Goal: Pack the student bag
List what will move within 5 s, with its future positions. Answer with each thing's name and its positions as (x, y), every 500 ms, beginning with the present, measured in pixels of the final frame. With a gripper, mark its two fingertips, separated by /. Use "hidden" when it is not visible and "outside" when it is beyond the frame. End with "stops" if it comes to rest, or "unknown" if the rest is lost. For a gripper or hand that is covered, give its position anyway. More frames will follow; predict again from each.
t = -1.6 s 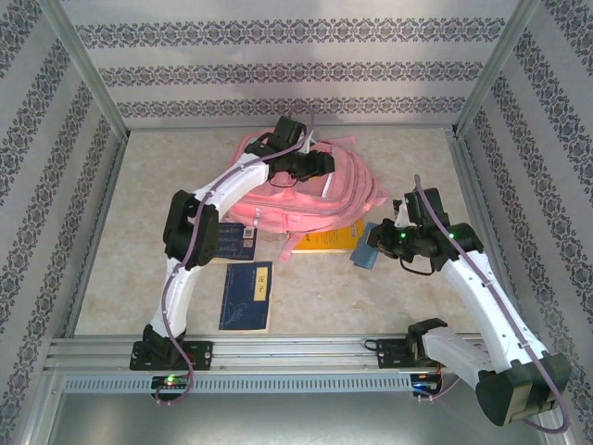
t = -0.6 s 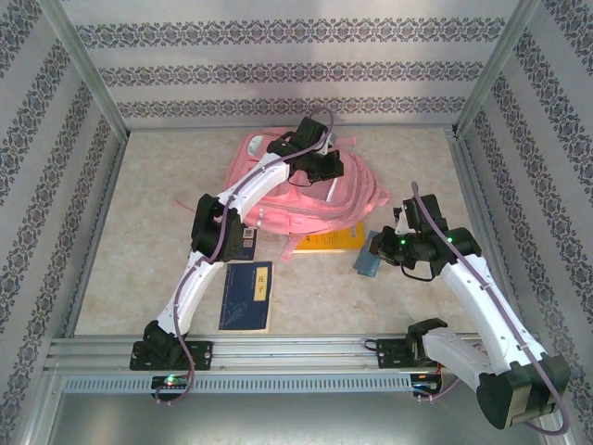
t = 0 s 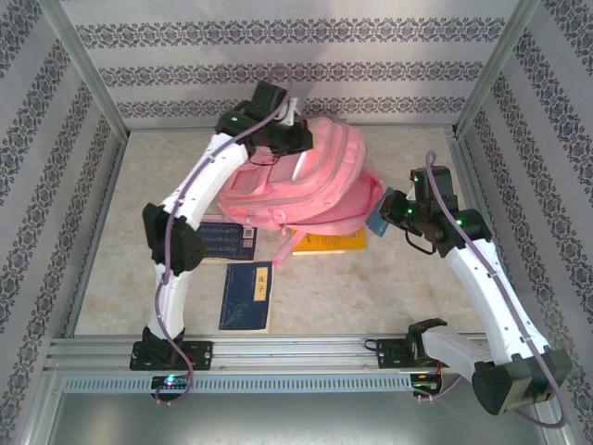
pink backpack: (298, 178) (295, 177) (292, 175) (290, 171) (285, 166) (286, 167) (290, 175) stops
navy book with yellow label: (246, 297) (246, 297) (246, 297) (246, 297) (246, 297) (246, 297) (246, 297) (248, 297) (252, 297) (257, 297) (267, 295)
robot's left gripper: (311, 146)/(312, 146) (297, 145)/(297, 145) (298, 138)/(298, 138) (294, 128)/(294, 128) (279, 118)/(279, 118) (284, 123)/(284, 123) (289, 136)/(299, 128) (237, 222)/(251, 215) (217, 288)/(234, 277) (234, 301)/(249, 291) (238, 301)/(254, 291)
robot's right gripper: (385, 207)/(388, 209) (347, 180)/(349, 182) (312, 177)/(313, 179) (272, 168)/(280, 180) (292, 162)/(305, 173) (335, 181)/(345, 192) (360, 206)/(374, 216) (312, 258)/(328, 258) (295, 278)/(310, 278) (295, 287)/(309, 288) (297, 285)/(311, 287)

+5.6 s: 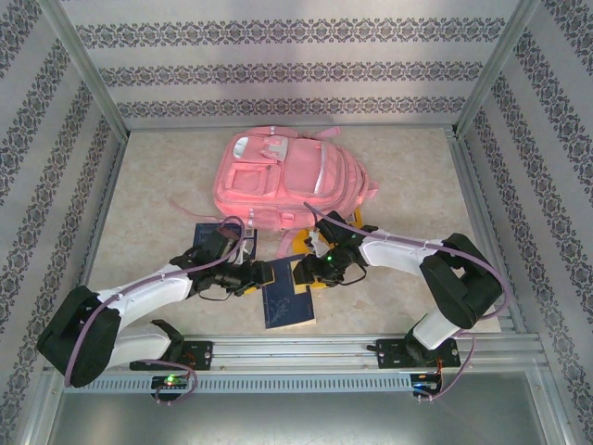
navy book with yellow label: (286, 291) (281, 294) (281, 293) (280, 293) (279, 293) (277, 292) (279, 284) (277, 278) (276, 275) (277, 264) (278, 223)
robot's left gripper: (261, 286)/(274, 280) (261, 291)/(274, 285) (259, 292)/(273, 287) (256, 294)/(270, 289) (251, 297)/(266, 292) (252, 297)/(266, 291) (250, 295)/(265, 289) (258, 290)/(270, 282) (265, 282)/(272, 276) (270, 273)/(271, 271) (270, 233)/(272, 233)
robot's right gripper: (296, 284)/(310, 286) (301, 287)/(301, 287) (296, 285)/(303, 286) (298, 284)/(306, 286) (295, 285)/(301, 286) (289, 286)/(292, 287) (292, 276)/(293, 276) (290, 270)/(290, 270) (291, 267)/(292, 268) (295, 265)/(305, 273) (305, 229)/(319, 233)

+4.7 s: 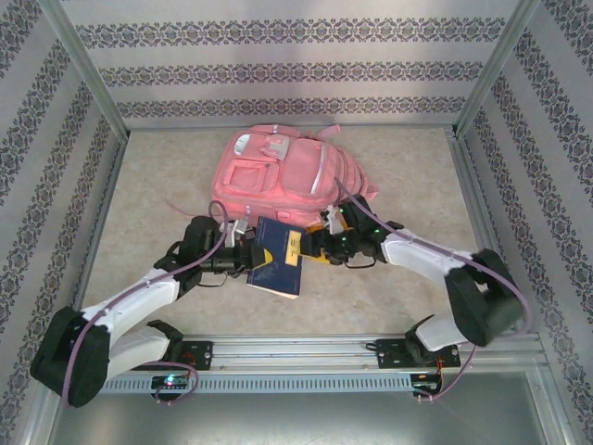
navy book with yellow label: (277, 257) (276, 194) (266, 124) (265, 115) (268, 116) (273, 122) (323, 142) (366, 176) (387, 218) (383, 226) (380, 228)
robot's left gripper: (270, 260)/(271, 259) (273, 197)/(274, 196) (261, 131)/(261, 129) (265, 127)/(264, 125) (264, 126)/(264, 124) (273, 132)/(273, 130) (283, 137)/(283, 131) (312, 149)/(323, 143) (321, 160)/(333, 156) stops
robot's right gripper: (299, 252)/(312, 258) (309, 207)/(322, 213) (313, 149)/(318, 168) (302, 127)/(302, 146) (310, 132)/(309, 151) (296, 122)/(297, 138) (308, 135)/(309, 137) (379, 182)/(381, 183) (398, 219)/(401, 221) (394, 224)/(397, 226) (391, 227)/(393, 229)

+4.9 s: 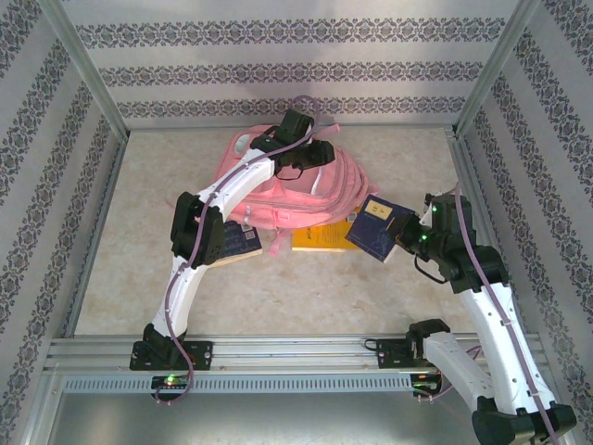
pink backpack: (289, 178) (289, 178) (289, 178) (289, 177) (288, 176) (288, 174) (286, 179) (284, 184) (283, 188) stops
small blue wallet: hidden hidden hidden hidden hidden hidden hidden (278, 208) (274, 207) (269, 206) (266, 205)
navy book with yellow label: (380, 228) (378, 229) (375, 231) (379, 225) (382, 218) (385, 212) (364, 195) (342, 177) (331, 173) (326, 182) (310, 195)
robot's left gripper: (318, 160)/(331, 157) (324, 168)/(335, 165) (315, 173)/(326, 169) (321, 168)/(331, 164) (327, 171)/(327, 171) (312, 147)/(312, 147) (290, 149)/(290, 149) (276, 151)/(294, 148) (306, 156)/(326, 161) (308, 153)/(309, 153) (294, 142)/(295, 142)
robot's right gripper: (391, 226)/(394, 228) (389, 227)/(392, 229) (388, 228)/(390, 230) (387, 229)/(389, 231) (386, 229)/(389, 231) (396, 212)/(399, 213) (378, 180)/(379, 183) (346, 163)/(346, 166) (334, 166)/(334, 169) (337, 180)/(337, 183) (333, 198)/(334, 200)

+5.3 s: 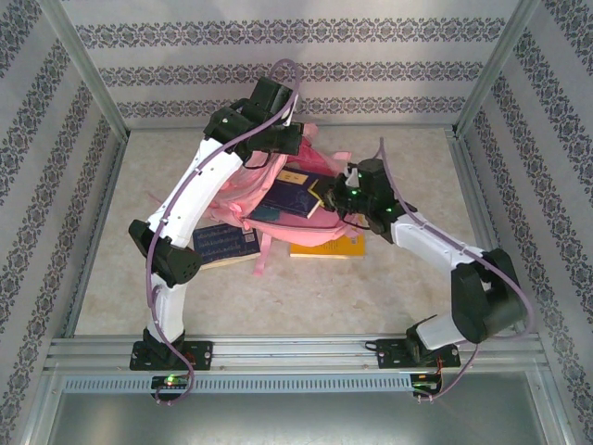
pink backpack: (278, 186) (274, 184) (271, 181) (267, 179) (265, 181) stops
navy book with yellow label: (294, 191) (285, 192) (276, 193) (267, 194) hidden hidden hidden hidden hidden hidden hidden
yellow book: (327, 235) (327, 235) (327, 235) (327, 235) (327, 235) (327, 235) (326, 236) (316, 247) (300, 261) (296, 261) (294, 261)
robot's left gripper: (293, 139)/(294, 140) (289, 140)/(290, 140) (289, 140)/(289, 140) (282, 133)/(283, 133) (287, 140)/(298, 139) (292, 166)/(309, 166) (257, 237)/(273, 235) (255, 251)/(271, 249) (254, 264)/(271, 261) (265, 272)/(279, 267) (269, 273)/(281, 268)
robot's right gripper: (310, 189)/(311, 192) (276, 176)/(277, 178) (261, 176)/(269, 185) (279, 175)/(295, 186) (326, 185)/(343, 194) (362, 205)/(372, 215) (355, 206)/(357, 208) (352, 234)/(355, 236) (330, 277)/(339, 279) (315, 254)/(324, 256) (308, 257)/(317, 260)

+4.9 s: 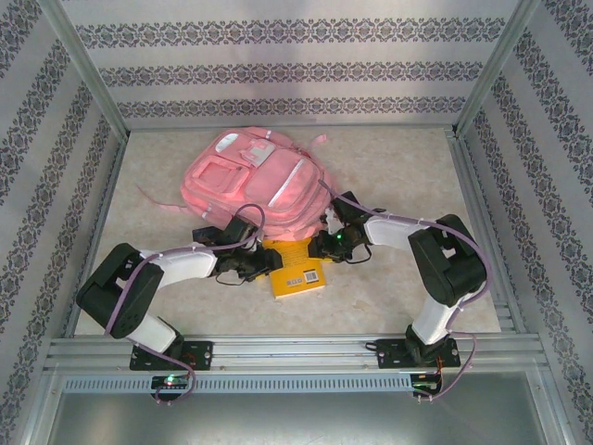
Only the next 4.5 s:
yellow book: (294, 261) (294, 261) (294, 264) (312, 265) (324, 244) (319, 214) (312, 192) (312, 182) (308, 160) (301, 123)
robot's left gripper: (269, 273)/(282, 267) (269, 274)/(278, 269) (273, 279)/(282, 275) (273, 278)/(285, 273) (275, 253)/(291, 247) (286, 220)/(300, 215) (297, 195)/(299, 189) (298, 186)/(298, 185) (299, 165)/(299, 164) (290, 130)/(290, 128)
robot's right gripper: (309, 257)/(317, 259) (308, 255)/(315, 260) (296, 268)/(302, 274) (314, 276)/(316, 278) (337, 273)/(340, 275) (319, 235)/(321, 236) (314, 217)/(315, 217) (318, 208)/(319, 209) (330, 184)/(335, 187) (327, 144)/(332, 153)

